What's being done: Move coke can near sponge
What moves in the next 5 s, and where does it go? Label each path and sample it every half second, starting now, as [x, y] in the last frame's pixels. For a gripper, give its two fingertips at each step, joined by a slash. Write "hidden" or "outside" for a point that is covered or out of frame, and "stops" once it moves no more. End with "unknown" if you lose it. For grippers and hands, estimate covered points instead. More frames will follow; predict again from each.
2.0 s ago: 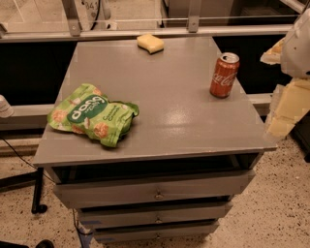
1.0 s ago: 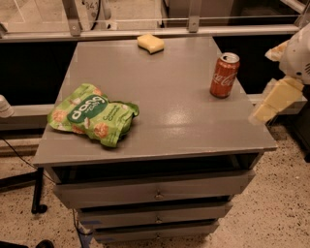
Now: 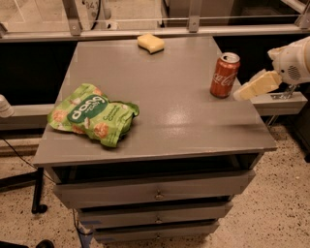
red coke can: [224, 76] [224, 76] [224, 76] [224, 74] [221, 71] [226, 61] [230, 51] [225, 43] [217, 33] [203, 30] [191, 31]
robot gripper with yellow fingers: [236, 96]/[269, 52] [226, 92]/[260, 57] [215, 88]/[245, 60] [207, 82]/[231, 60] [206, 73]/[217, 60] [211, 63]/[221, 49] [216, 53]/[225, 39] [212, 44]/[221, 31] [204, 35]/[213, 23] [191, 32]/[198, 20] [180, 34]/[186, 22]

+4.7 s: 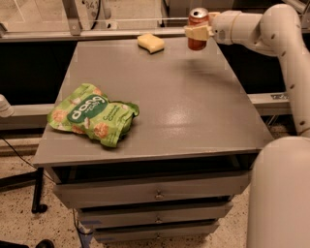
red coke can: [198, 29] [188, 33] [178, 36] [175, 39] [174, 40] [173, 40] [173, 39] [174, 40] [177, 41] stops
robot gripper with yellow fingers: [186, 31]/[193, 19] [177, 35]/[183, 23] [167, 39]/[172, 27] [164, 41]/[170, 29] [162, 43]/[168, 31] [162, 42]/[167, 31] [161, 42]/[167, 30] [161, 44]/[170, 29] [162, 48]/[179, 24] [168, 50]/[192, 21] [191, 45]/[217, 17]

